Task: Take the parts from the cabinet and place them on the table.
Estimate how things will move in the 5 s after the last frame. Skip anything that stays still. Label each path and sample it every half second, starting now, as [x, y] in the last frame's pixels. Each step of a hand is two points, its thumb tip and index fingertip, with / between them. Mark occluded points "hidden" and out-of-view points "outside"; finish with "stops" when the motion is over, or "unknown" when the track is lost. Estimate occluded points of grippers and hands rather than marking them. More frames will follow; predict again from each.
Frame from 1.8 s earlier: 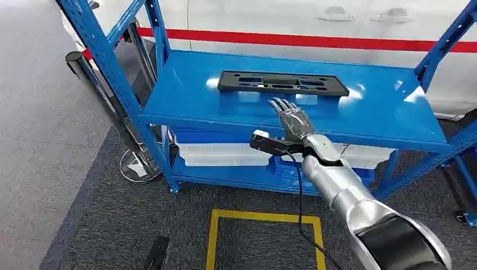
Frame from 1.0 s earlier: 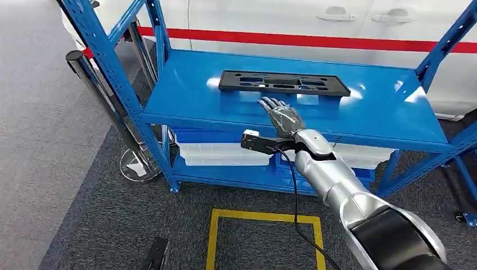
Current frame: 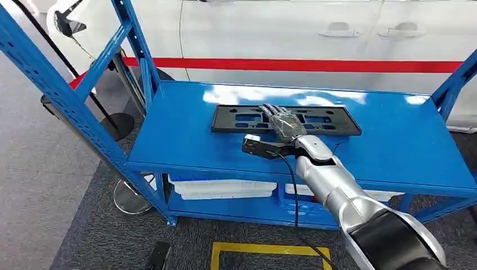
black license plate holder: [285, 121] [305, 124] [302, 125] stops
right robot hand: [268, 125]/[260, 107] [265, 131]/[253, 113] [257, 135]/[244, 117] [255, 131]/[244, 107] [257, 127]/[249, 103] [259, 123]/[253, 98] [264, 137]/[250, 118] [282, 133]/[271, 113] [298, 130]/[289, 110] [304, 135]/[295, 116] [303, 137]/[293, 118]

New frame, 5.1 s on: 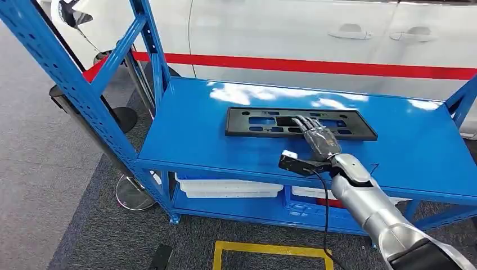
right robot hand: [303, 137]/[292, 119] [296, 133]/[285, 113] [289, 129]/[279, 107] [286, 129]/[274, 108] [286, 135]/[273, 115] [287, 137]/[274, 117] [289, 137]/[277, 117] [288, 137]/[275, 118] [288, 137]/[275, 117] [290, 140]/[278, 127] [291, 148]/[284, 136]

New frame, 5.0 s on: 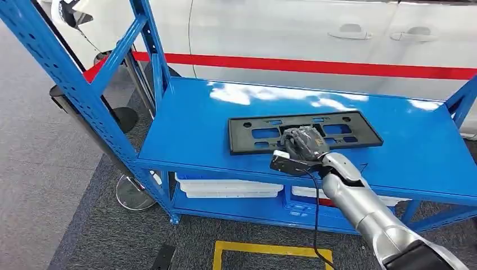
right robot hand: [291, 148]/[284, 136] [293, 149]/[278, 128] [294, 145]/[279, 123] [292, 144]/[279, 121] [291, 141]/[278, 119] [289, 137]/[277, 116] [286, 134]/[275, 113] [286, 134]/[275, 113] [278, 134]/[266, 112] [263, 132]/[250, 110] [255, 131]/[241, 110]

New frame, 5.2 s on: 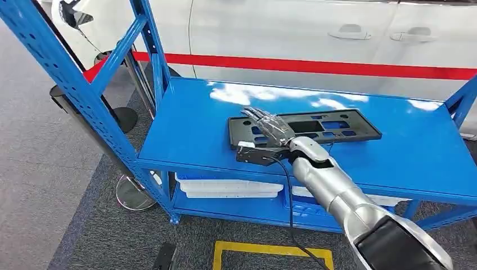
black license plate holder: [303, 130] [303, 130] [303, 130] [305, 129] [315, 124] [325, 118] [322, 107] [309, 91] [309, 95] [308, 94] [308, 84]
right robot hand: [255, 132]/[241, 111] [267, 140]/[255, 120] [277, 142]/[264, 121] [283, 140]/[270, 119] [295, 131]/[285, 114] [307, 123]/[300, 109] [310, 110]/[303, 96] [306, 93]/[299, 78] [305, 97]/[297, 84] [303, 96]/[296, 82] [304, 85]/[296, 71]

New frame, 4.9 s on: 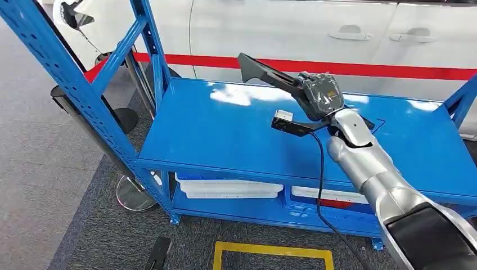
black license plate holder: [307, 92] [314, 52] [316, 48] [314, 60] [312, 68] [313, 67] [313, 66] [315, 79] [319, 105] [329, 91] [341, 58]
right robot hand: [303, 93]/[295, 79] [307, 54]/[300, 37] [309, 50]/[303, 33] [308, 60]/[302, 45] [306, 69]/[300, 54] [307, 68]/[302, 52] [308, 67]/[303, 52] [309, 82]/[304, 67] [309, 116]/[303, 101] [320, 101]/[313, 86] [333, 64]/[328, 46]

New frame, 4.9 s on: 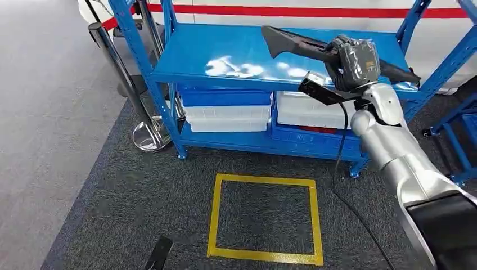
black license plate holder: [341, 59] [340, 54] [336, 57] [340, 60] [347, 68] [358, 74] [369, 76] [379, 75] [390, 73] [424, 96] [450, 127]
right robot hand: [333, 64]/[327, 47] [335, 61]/[332, 44] [332, 63]/[329, 46] [337, 65]/[335, 47] [344, 70]/[343, 54] [355, 76]/[353, 61] [366, 78]/[365, 62] [376, 77]/[375, 60] [387, 75]/[385, 58] [421, 100]/[421, 83] [446, 131]/[447, 115]
left robot hand: outside outside outside outside outside outside outside outside outside [136, 241]/[109, 268] [99, 240]/[71, 268]

